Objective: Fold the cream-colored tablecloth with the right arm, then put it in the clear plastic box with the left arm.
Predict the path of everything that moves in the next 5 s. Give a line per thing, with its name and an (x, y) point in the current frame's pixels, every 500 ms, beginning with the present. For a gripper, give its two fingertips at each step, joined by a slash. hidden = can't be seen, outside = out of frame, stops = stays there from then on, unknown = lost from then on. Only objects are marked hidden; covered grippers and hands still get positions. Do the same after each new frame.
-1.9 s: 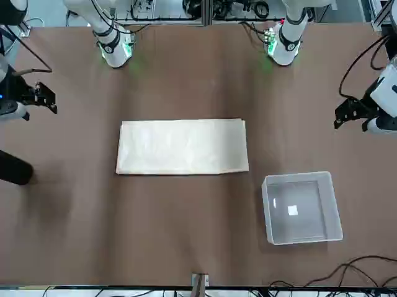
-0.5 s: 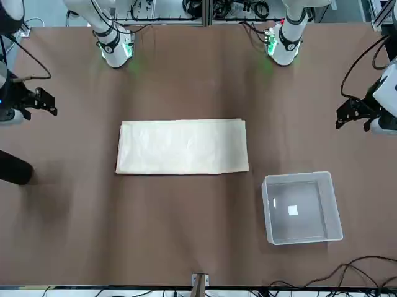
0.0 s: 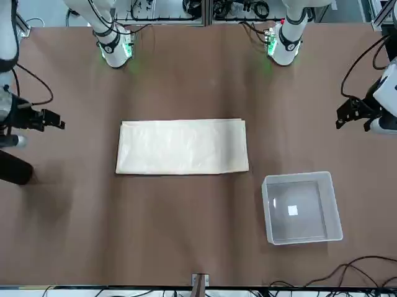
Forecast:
left gripper: (65, 124)/(64, 129) (78, 135)/(77, 140) (85, 138)/(84, 143) (92, 142)/(92, 146) (99, 144)/(99, 148) (105, 144)/(105, 148) (112, 145)/(111, 148) (117, 146)/(116, 150) (120, 148)/(120, 151) (124, 149)/(123, 152) (127, 150)/(126, 153)

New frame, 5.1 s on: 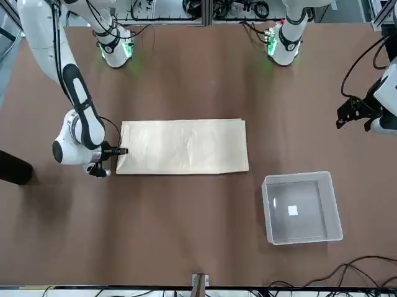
cream-colored tablecloth: (182, 147) (182, 147) (182, 147) (182, 147) (184, 146) (184, 145) (179, 144) (179, 143) (182, 141) (187, 140) (193, 140)
left gripper: (128, 150)/(127, 153) (128, 150)/(127, 153) (127, 150)/(127, 152) (127, 150)/(127, 152) (128, 146)/(128, 148) (128, 142)/(128, 143) (124, 138)/(123, 140) (129, 132)/(129, 134) (141, 124)/(140, 126) (153, 119)/(153, 121) (167, 116)/(166, 118)

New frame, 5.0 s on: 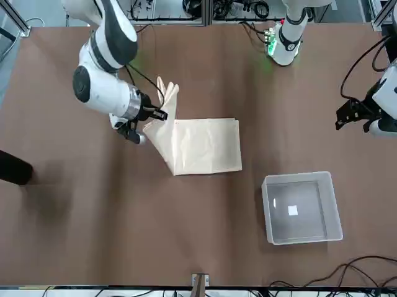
cream-colored tablecloth: (193, 140) (202, 140) (205, 143) (206, 143) (207, 144) stops
left gripper: (167, 116)/(166, 118) (182, 121)/(181, 123) (192, 126)/(191, 128) (198, 124)/(197, 126) (205, 123)/(204, 125) (210, 127)/(209, 129) (211, 132)/(211, 134) (214, 136)/(213, 139) (215, 137)/(213, 141) (214, 139)/(212, 144) (212, 143)/(210, 148)

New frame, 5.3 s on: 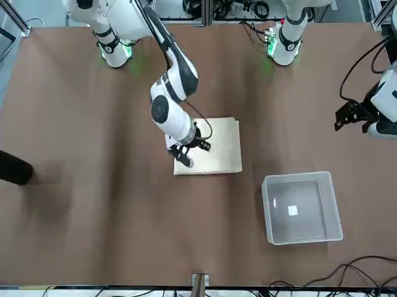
left gripper: (210, 146)/(208, 150) (198, 155)/(195, 161) (175, 157)/(173, 162) (136, 160)/(134, 165) (91, 156)/(90, 161) (49, 139)/(48, 144) (22, 117)/(20, 122) (11, 102)/(9, 107) (10, 104)/(8, 109) (11, 109)/(8, 115) (11, 115)/(9, 121)
right gripper: (335, 126)/(336, 131) (335, 126)/(336, 131) (335, 126)/(336, 131) (335, 126)/(336, 131) (332, 125)/(333, 130) (311, 125)/(313, 130) (279, 133)/(279, 137) (253, 140)/(254, 146) (243, 144)/(243, 149) (236, 147)/(236, 152) (229, 150)/(230, 154)

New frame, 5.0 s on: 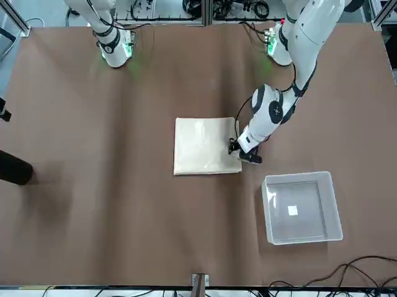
cream-colored tablecloth: (207, 147) (209, 147) (222, 143) (227, 139) (219, 134) (213, 132) stops
left gripper: (11, 115)/(9, 121) (21, 117)/(19, 122) (27, 118)/(25, 123) stops
right gripper: (229, 150)/(230, 154) (233, 153)/(234, 155) (244, 148)/(245, 150) (243, 140)/(244, 142) (229, 130)/(229, 132) (215, 127)/(215, 129) (202, 133)/(202, 135) (198, 134)/(199, 138) (196, 134)/(199, 139) (213, 140)/(217, 145) (226, 145)/(228, 150)

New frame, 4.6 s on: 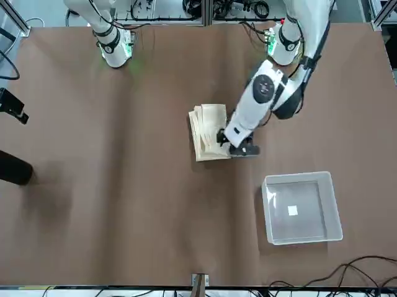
cream-colored tablecloth: (210, 133) (210, 133) (210, 133) (210, 133) (210, 133) (210, 133) (210, 133) (209, 133) (207, 134) (215, 140) (236, 146)
right gripper: (218, 141)/(221, 147) (228, 145)/(230, 150) (228, 137)/(231, 142) (226, 136)/(226, 140) (226, 135)/(226, 139) (222, 139)/(223, 142) (218, 142)/(220, 146) (217, 145)/(218, 148) (216, 147)/(217, 149) (223, 151)/(223, 153) (241, 155)/(242, 157)

